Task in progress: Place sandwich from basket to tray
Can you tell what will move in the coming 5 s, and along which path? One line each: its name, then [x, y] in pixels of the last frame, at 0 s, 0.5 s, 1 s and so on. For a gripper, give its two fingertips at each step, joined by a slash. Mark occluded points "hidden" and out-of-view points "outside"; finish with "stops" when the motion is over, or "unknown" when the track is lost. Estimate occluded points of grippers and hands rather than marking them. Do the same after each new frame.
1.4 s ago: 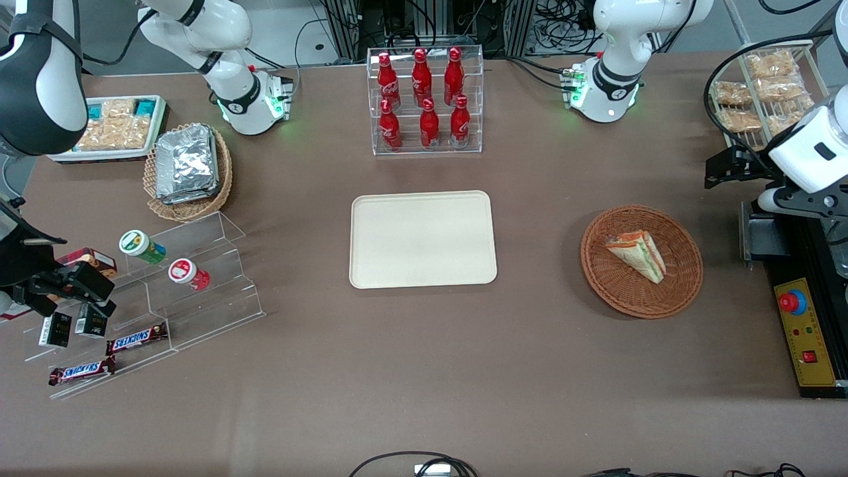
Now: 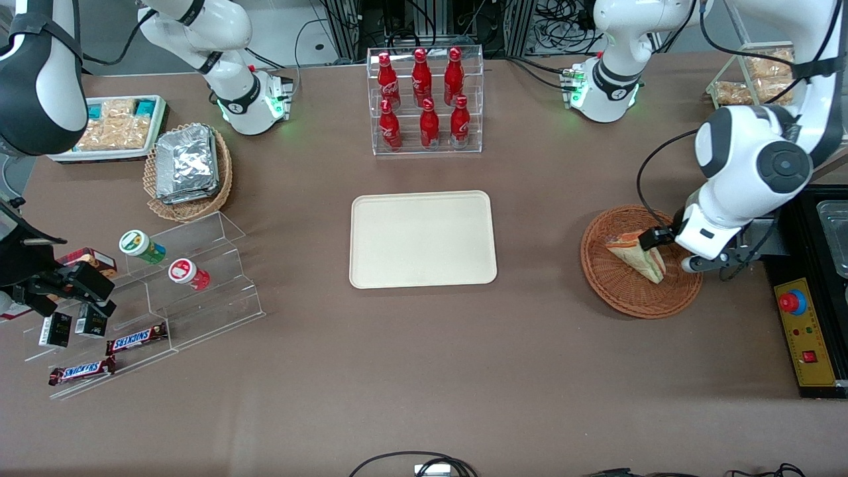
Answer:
wrapped triangular sandwich: [639, 254] [639, 254] [639, 254] [639, 254] [639, 254] [643, 254] [657, 248] [611, 250] [549, 241] [512, 237] [480, 234]
gripper: [647, 246]/[686, 238] [642, 250]/[675, 234] [643, 256]/[668, 235] [634, 259]/[656, 236] [634, 257]/[649, 241] [638, 253]/[646, 245] [654, 244]/[661, 240] [608, 239]/[616, 236] [542, 225]/[551, 225] [495, 220]/[503, 221] [476, 224]/[483, 225]

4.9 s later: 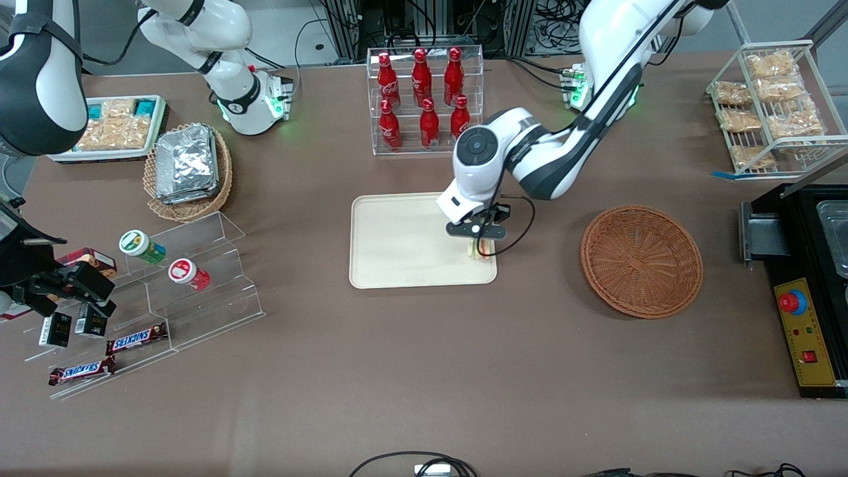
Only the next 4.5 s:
wrapped triangular sandwich: [482, 235] [467, 232] stops
gripper: [478, 223]/[485, 223] [464, 225]/[471, 226] [458, 224]/[475, 225] [450, 235]/[485, 234] [484, 267]/[523, 259] [548, 275]/[589, 259] [592, 265]/[637, 249] [662, 241]/[713, 231] [730, 192]/[787, 192] [716, 181]/[775, 185]

